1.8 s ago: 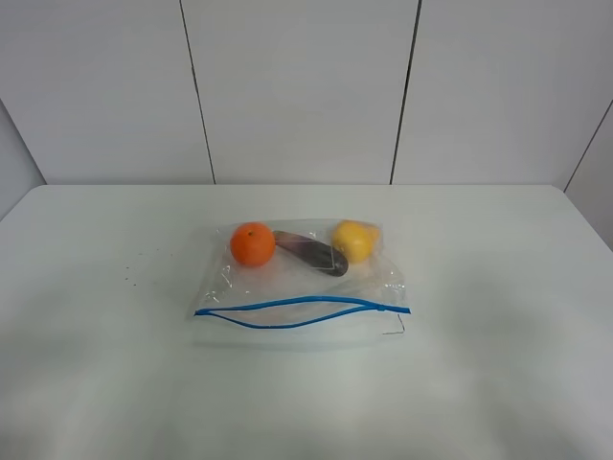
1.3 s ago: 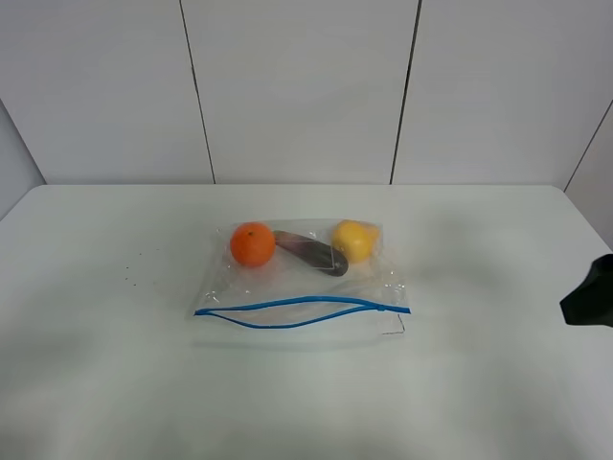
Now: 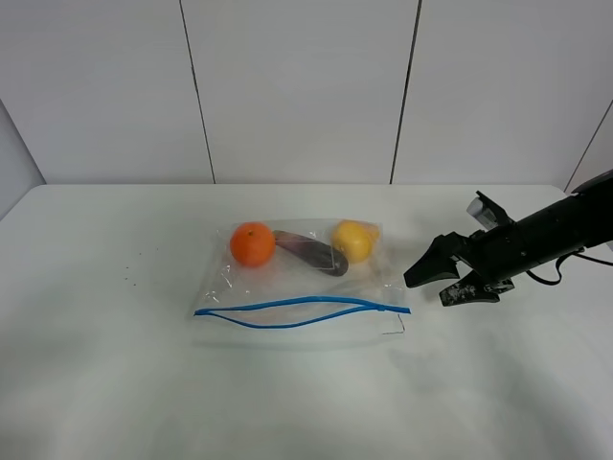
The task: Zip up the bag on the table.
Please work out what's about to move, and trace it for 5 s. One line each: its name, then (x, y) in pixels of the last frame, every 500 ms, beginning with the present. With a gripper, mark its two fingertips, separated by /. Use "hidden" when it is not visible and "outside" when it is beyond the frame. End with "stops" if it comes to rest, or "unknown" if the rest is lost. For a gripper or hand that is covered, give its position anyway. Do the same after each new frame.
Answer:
clear zip bag with blue zipper: (302, 274) (302, 274) (302, 274) (302, 274) (299, 272) (297, 264) (296, 251) (297, 239) stops
orange: (253, 244) (253, 244) (253, 244) (253, 244) (254, 242) (255, 239) (259, 234) (265, 230) stops
yellow pear: (354, 241) (354, 241) (354, 241) (354, 241) (355, 243) (356, 245) (359, 249) (364, 253) (363, 258) stops
right gripper: (406, 283)/(442, 301) (390, 282)/(411, 304) (378, 285)/(396, 303) (381, 291)/(391, 302) (381, 292)/(386, 299) (380, 283)/(383, 289) (378, 259)/(380, 266) (377, 232)/(377, 240) (369, 230)/(370, 238) stops

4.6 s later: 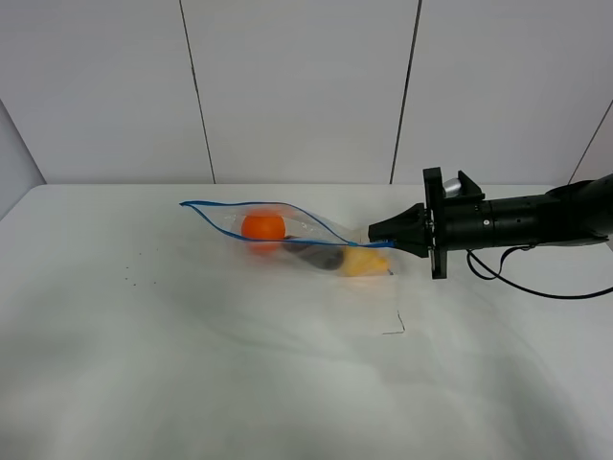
left gripper: outside outside outside (4, 123)/(38, 203) (135, 125)/(158, 206) (263, 150)/(272, 225) (333, 184)/(334, 250) (356, 206)/(354, 260) (359, 221)/(357, 254) (361, 228)/(359, 247) (362, 232)/(361, 239)

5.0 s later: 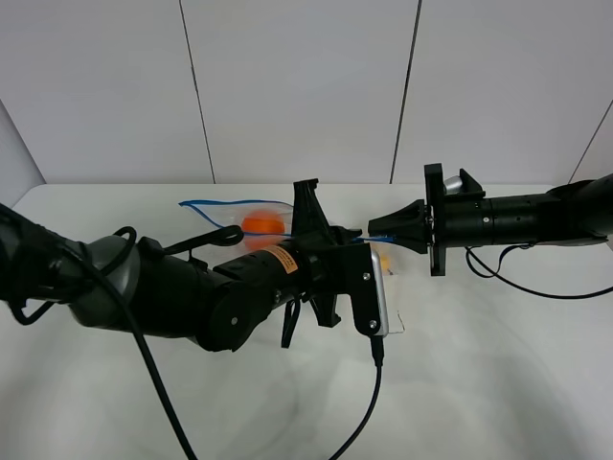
left gripper: (362, 232)/(361, 239) (347, 229)/(347, 235) (299, 219)/(299, 224) (229, 210)/(229, 215) (199, 207)/(199, 211) (180, 204)/(176, 216) (153, 203)/(137, 222) (142, 204)/(114, 221) (135, 203)/(99, 217) (128, 199)/(85, 207) (151, 221)/(109, 226)

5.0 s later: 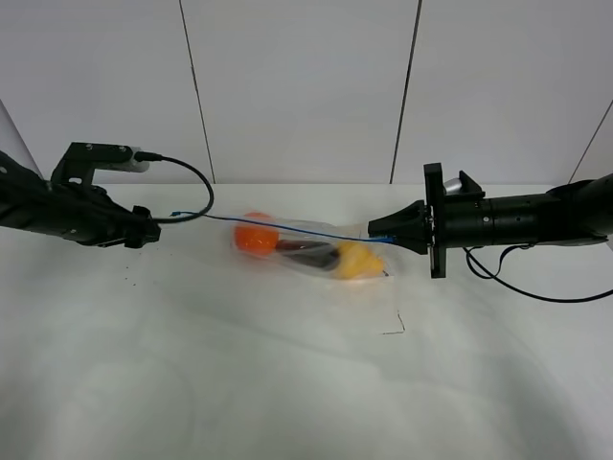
clear zip bag with blue zipper: (295, 244) (295, 244) (295, 245) (295, 246) (295, 246) (295, 246) (295, 246) (293, 250) (288, 271) (283, 299) (283, 302)
orange: (256, 235) (256, 235) (256, 235) (256, 236) (256, 236) (256, 236) (256, 236) (255, 239) (251, 248) (248, 260) (247, 262)
purple eggplant: (306, 253) (306, 253) (306, 254) (306, 255) (306, 255) (306, 255) (306, 255) (306, 257) (305, 265) (302, 277) (302, 279)
yellow pear: (358, 260) (358, 260) (358, 260) (358, 261) (358, 261) (358, 261) (358, 261) (358, 262) (357, 268) (355, 277) (354, 278)
left gripper: (153, 223)/(111, 228) (126, 257)/(74, 262) (107, 287)/(46, 293) (76, 343)/(5, 349) (25, 458)/(0, 458) outside outside outside outside outside outside
right gripper: (368, 226)/(369, 234) (368, 226)/(369, 234) (368, 227)/(369, 235) (368, 229)/(369, 237) (368, 229)/(369, 237) (368, 229)/(369, 237) (368, 229)/(369, 237) (367, 230)/(372, 249) (399, 235)/(426, 254) (451, 242)/(507, 250) (482, 268)/(547, 270)

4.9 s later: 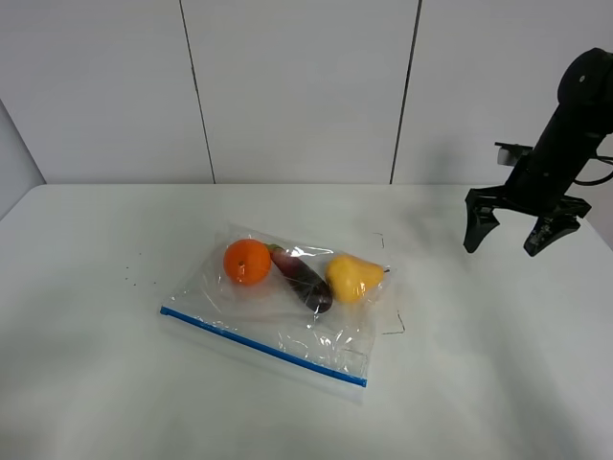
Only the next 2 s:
right gripper: (469, 252)/(531, 256) (520, 315)/(598, 313) outside outside outside

